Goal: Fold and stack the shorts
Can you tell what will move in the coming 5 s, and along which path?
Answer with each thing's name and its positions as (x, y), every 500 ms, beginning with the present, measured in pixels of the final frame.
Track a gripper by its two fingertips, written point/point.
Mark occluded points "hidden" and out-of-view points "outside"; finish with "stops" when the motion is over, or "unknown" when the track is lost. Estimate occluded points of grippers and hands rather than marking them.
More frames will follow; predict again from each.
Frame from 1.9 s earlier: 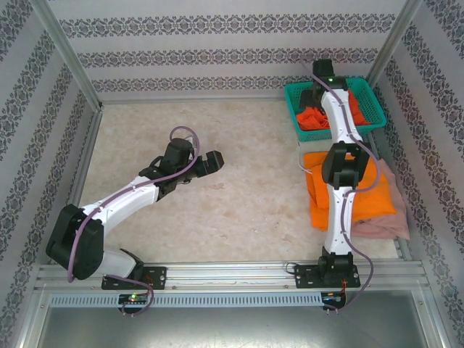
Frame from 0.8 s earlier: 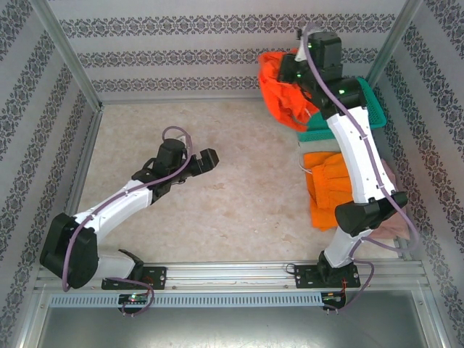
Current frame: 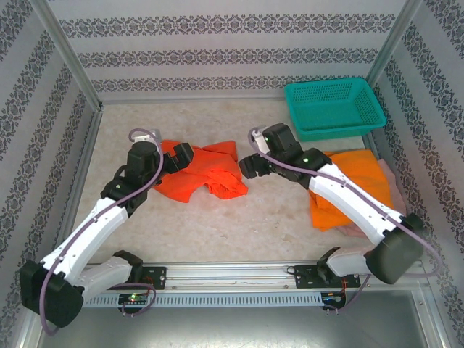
red-orange shorts: (193, 168) (193, 168) (196, 148) (198, 128) (203, 131) (209, 149) (208, 149) (208, 149) (208, 149) (206, 149) (204, 150)
robot's left gripper: (165, 156)/(188, 148) (167, 174)/(188, 164) (171, 159)/(188, 150) (170, 135)/(170, 135) (140, 77)/(140, 77) (127, 173)/(146, 160) (116, 172)/(131, 157) (122, 163)/(131, 152) (127, 163)/(132, 157) (126, 155)/(126, 155) (123, 153)/(123, 153)
robot's right gripper: (244, 164)/(265, 154) (237, 188)/(257, 184) (239, 177)/(240, 177) (243, 148)/(244, 147) (252, 99)/(253, 99) (250, 201)/(266, 187) (222, 189)/(241, 188) (220, 191)/(239, 192) (226, 191)/(245, 191) (233, 207)/(244, 195) (238, 213)/(242, 206)

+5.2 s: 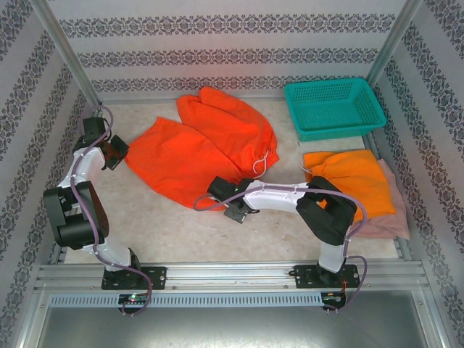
red-orange shorts: (204, 150) (195, 144) (190, 122) (188, 116) (185, 148) (189, 158) (195, 154) (196, 155) (197, 158) stops
robot's left gripper: (123, 153)/(123, 153) (89, 122)/(89, 122) (98, 118)/(98, 118) (75, 82)/(75, 82) (104, 157)/(104, 157) (118, 106)/(118, 106) (139, 95)/(157, 87) (153, 130)/(175, 119) (156, 169)/(175, 158) (184, 138)/(200, 132) (240, 180)/(244, 179)
robot's right gripper: (241, 207)/(241, 207) (256, 163)/(256, 163) (260, 115)/(261, 115) (278, 92)/(279, 91) (263, 187)/(264, 187) (259, 185)/(260, 185) (262, 179)/(282, 181) (221, 168)/(241, 174) (230, 184)/(250, 191) (253, 172)/(274, 180) (262, 180)/(276, 193)

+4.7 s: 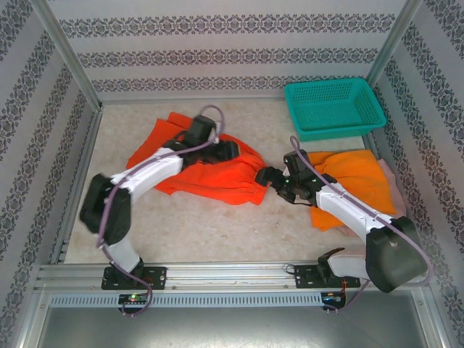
red-orange shorts: (197, 159) (197, 159) (197, 159) (197, 159) (196, 159) (196, 159) (226, 162) (249, 166) (242, 167) (242, 167) (238, 172)
robot's left gripper: (228, 154)/(237, 152) (237, 183)/(239, 182) (236, 185)/(237, 184) (237, 184)/(238, 184) (237, 184)/(238, 184) (229, 175)/(236, 172) (201, 157)/(214, 152) (187, 171)/(199, 164) (185, 165)/(198, 156) (210, 158)/(222, 153) (210, 174)/(210, 174)
robot's right gripper: (258, 179)/(276, 191) (261, 180)/(272, 193) (259, 184)/(266, 193) (251, 181)/(256, 188) (248, 181)/(252, 186) (258, 181)/(259, 182) (299, 160)/(300, 160) (244, 132)/(253, 131) (227, 137)/(251, 142) (241, 170)/(262, 180) (238, 180)/(256, 192)

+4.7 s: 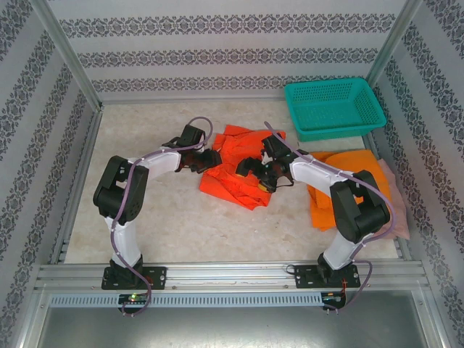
red-orange shorts: (242, 167) (235, 176) (227, 185) (225, 187) (226, 187) (283, 181) (337, 176) (343, 183) (344, 187) stops
robot's left gripper: (211, 166)/(219, 162) (201, 187)/(201, 187) (197, 160)/(208, 156) (208, 190)/(208, 189) (206, 187)/(211, 185) (200, 174)/(216, 167) (202, 177)/(219, 170) (201, 178)/(218, 171) (189, 170)/(209, 163) (174, 168)/(196, 161) (122, 175)/(149, 168)
robot's right gripper: (239, 174)/(257, 186) (242, 178)/(261, 189) (248, 173)/(269, 182) (249, 179)/(267, 187) (252, 186)/(253, 186) (297, 162)/(298, 162) (344, 153)/(344, 153) (372, 163)/(372, 163) (353, 143)/(383, 150) (327, 181)/(346, 199) (317, 181)/(340, 190)

